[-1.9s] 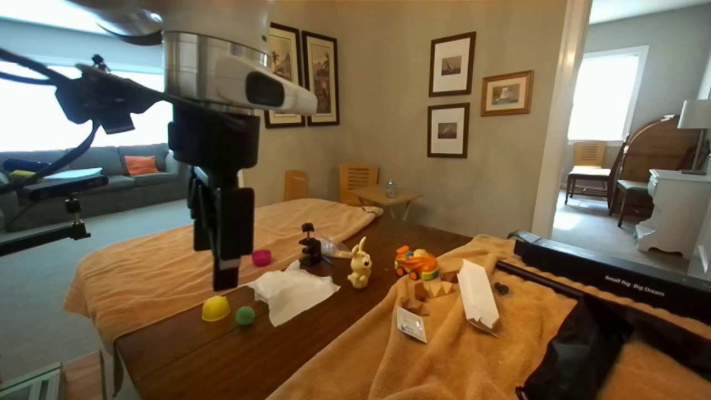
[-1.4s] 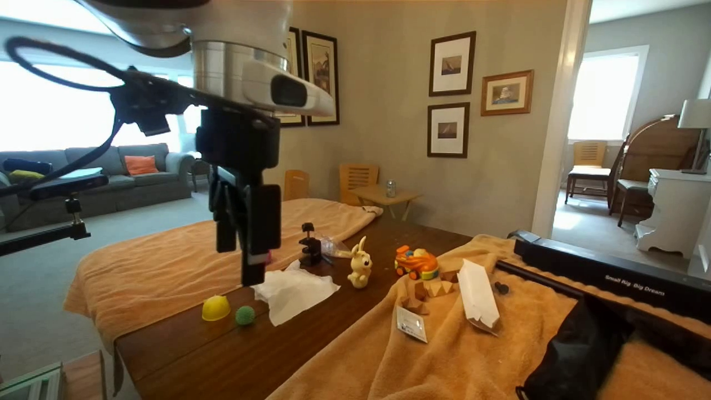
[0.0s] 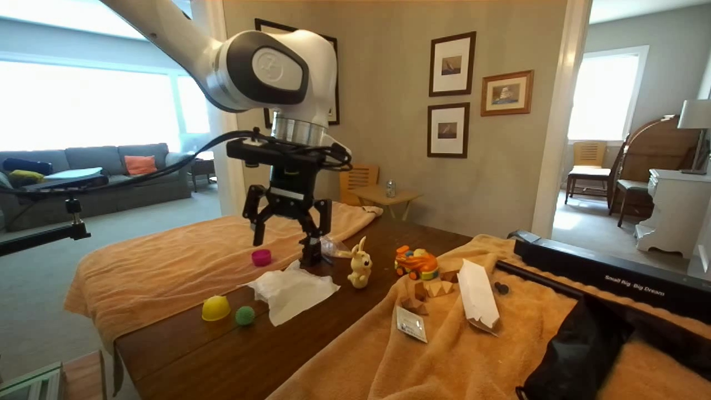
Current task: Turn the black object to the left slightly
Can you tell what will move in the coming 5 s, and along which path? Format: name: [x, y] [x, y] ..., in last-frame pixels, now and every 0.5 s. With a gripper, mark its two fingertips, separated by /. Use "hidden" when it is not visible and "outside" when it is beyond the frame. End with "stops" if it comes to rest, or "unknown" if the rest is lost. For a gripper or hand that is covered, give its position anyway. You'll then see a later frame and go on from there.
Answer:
gripper: [305, 258]/[260, 246] [327, 245]/[288, 246] [321, 239]/[285, 238] [324, 236]/[290, 236] [317, 233]/[286, 231] [328, 227]/[302, 223] [323, 229]/[300, 222] [317, 228]/[295, 221] [319, 231]/[297, 225] [314, 233]/[302, 229] [317, 232]/[306, 229]

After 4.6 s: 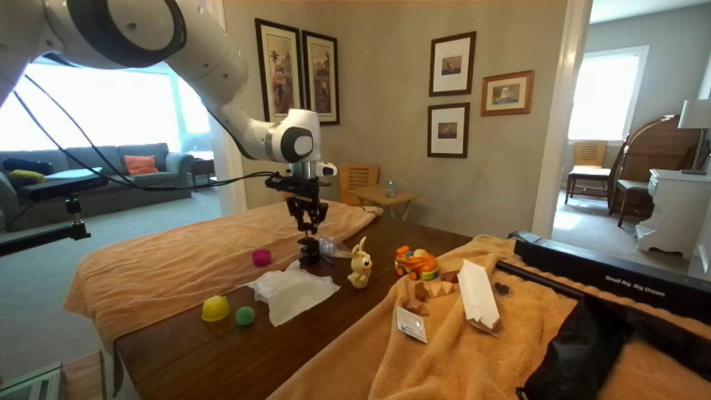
gripper: [314, 233]/[302, 230] [318, 232]/[308, 229] [317, 231]/[311, 227] [315, 233]/[311, 228] [315, 225]/[300, 220] [324, 225]/[299, 222] [332, 227]/[305, 225] [324, 228]/[297, 226] stops

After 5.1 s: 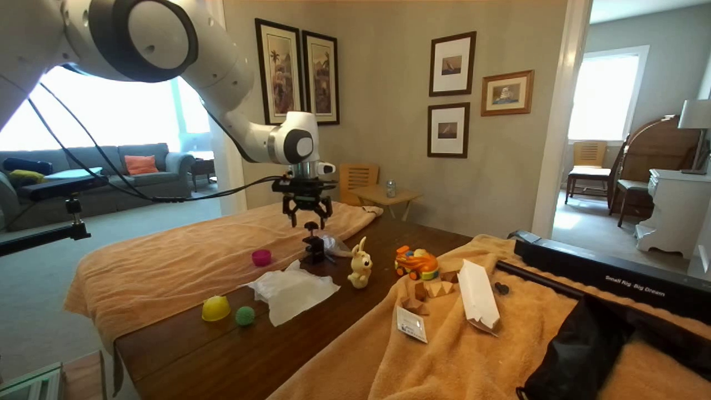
gripper: [322, 228]/[296, 226] [324, 229]/[297, 228] [319, 231]/[302, 230] [318, 231]/[304, 231] [318, 229]/[307, 227] [317, 228]/[309, 225] [314, 230]/[309, 225] [308, 232]/[303, 226] [305, 222]/[298, 215] [308, 201]/[294, 196] [314, 191]/[296, 186]

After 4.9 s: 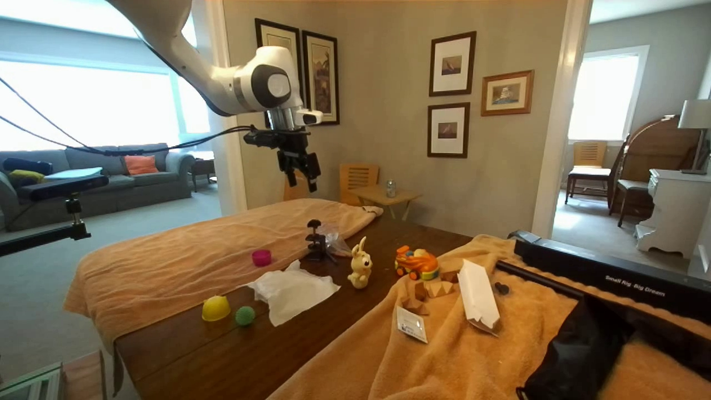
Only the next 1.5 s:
gripper: [313, 191]/[295, 186] [309, 195]/[292, 188] [306, 199]/[289, 193] [306, 205]/[288, 198]

